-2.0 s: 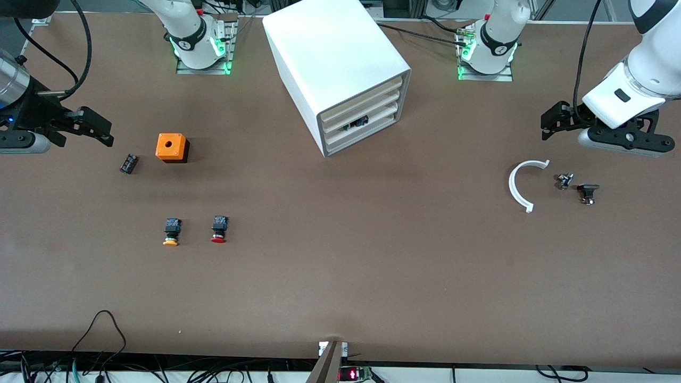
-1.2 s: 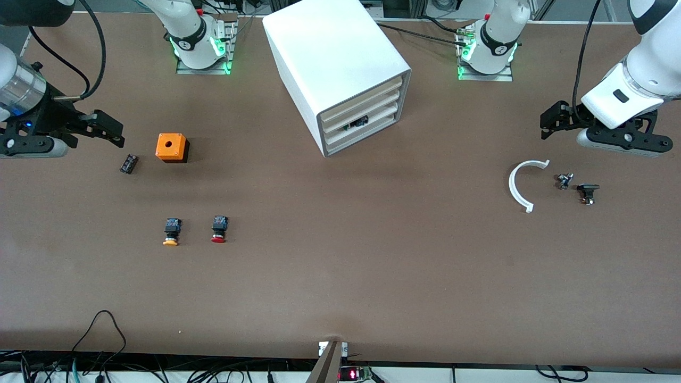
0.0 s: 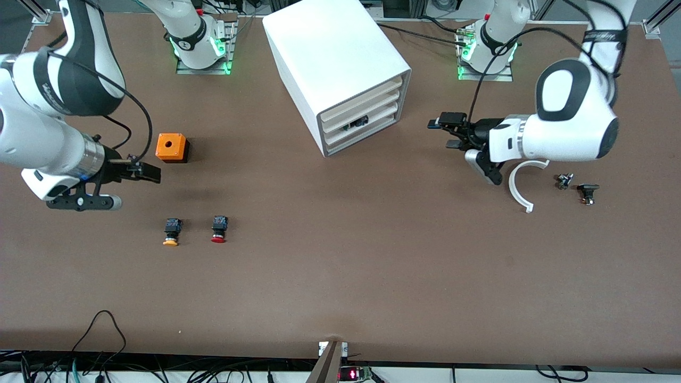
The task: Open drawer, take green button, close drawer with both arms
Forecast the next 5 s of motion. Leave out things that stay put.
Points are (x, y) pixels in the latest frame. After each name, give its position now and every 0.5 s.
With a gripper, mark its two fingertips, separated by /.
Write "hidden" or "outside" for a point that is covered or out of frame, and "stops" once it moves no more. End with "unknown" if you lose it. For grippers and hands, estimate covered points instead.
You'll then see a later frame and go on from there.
green push button: (355, 123) (355, 123) (355, 123) (355, 123) (355, 123) (356, 124) (360, 132) (373, 155) (379, 163) stops
white drawer: (347, 107) (347, 107) (347, 107) (347, 107) (347, 107) (347, 108) (352, 115) (366, 135) (371, 143) stops
robot's left gripper: (429, 125)/(446, 143) (407, 129)/(412, 145) (397, 122)/(399, 135) (385, 116)/(386, 127) (380, 111)/(380, 120) (375, 113)/(375, 116) (382, 126)/(382, 128) (396, 150)/(396, 153) (401, 159)/(402, 163) (422, 161)/(428, 172) (455, 155)/(474, 168)
robot's right gripper: (121, 178)/(157, 179) (137, 195)/(170, 198) (157, 206)/(190, 212) (180, 206)/(212, 217) (208, 203)/(237, 218) (233, 196)/(261, 215) (258, 186)/(283, 209) (300, 178)/(322, 203) (343, 158)/(363, 183) (372, 156)/(389, 178) (379, 154)/(394, 177)

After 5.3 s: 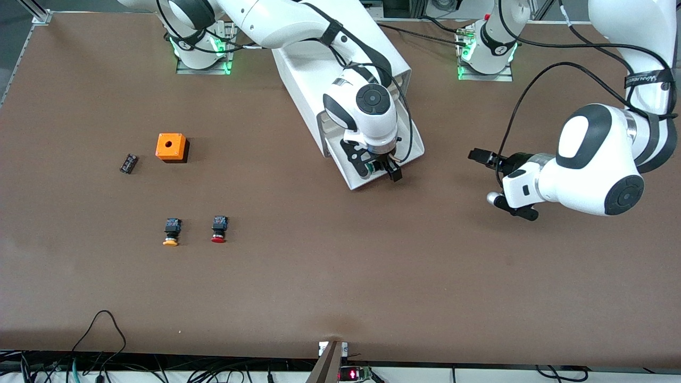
green push button: (380, 164) (380, 164) (380, 164) (376, 166) (338, 184) (277, 214) (257, 225) (261, 230) (256, 231) (251, 232) (250, 232)
white drawer: (371, 144) (372, 144) (372, 145) (372, 145) (372, 145) (372, 145) (372, 145) (371, 143) (363, 130) (354, 117) (349, 110)
robot's left gripper: (471, 154)/(496, 166) (506, 160)/(541, 172) (508, 178)/(545, 189) (488, 191)/(525, 191) (451, 201)/(483, 194) (411, 194)/(437, 184) (395, 190)/(419, 178) (383, 180)/(407, 168) (374, 166)/(398, 155) (364, 153)/(389, 143) (358, 139)/(383, 130)
robot's right gripper: (378, 155)/(393, 177) (382, 161)/(390, 172) (382, 160)/(388, 169) (374, 162)/(383, 171) (330, 184)/(342, 191) (274, 205)/(288, 207) (251, 214)/(266, 214) (256, 221)/(269, 221) (254, 224)/(266, 223) (245, 227)/(256, 227) (240, 228)/(257, 227)

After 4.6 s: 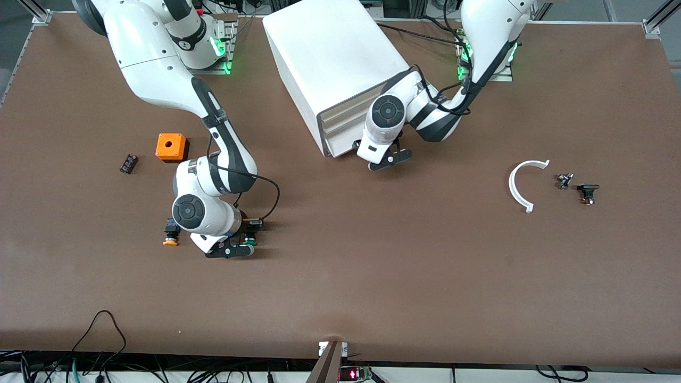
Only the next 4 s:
robot's left gripper: (362, 149)/(388, 139) (356, 137)/(381, 128) (354, 134)/(379, 125) (357, 140)/(383, 131) (394, 148)/(426, 140) (447, 151)/(485, 152) (543, 149)/(584, 158) (552, 133)/(595, 138) (552, 132)/(595, 136)
robot's right gripper: (245, 228)/(256, 227) (236, 229)/(258, 228) (203, 231)/(233, 231) (142, 225)/(173, 228) (112, 190)/(145, 193) (87, 157)/(122, 162) (80, 146)/(119, 152) (68, 143)/(110, 148) (61, 140)/(105, 143)

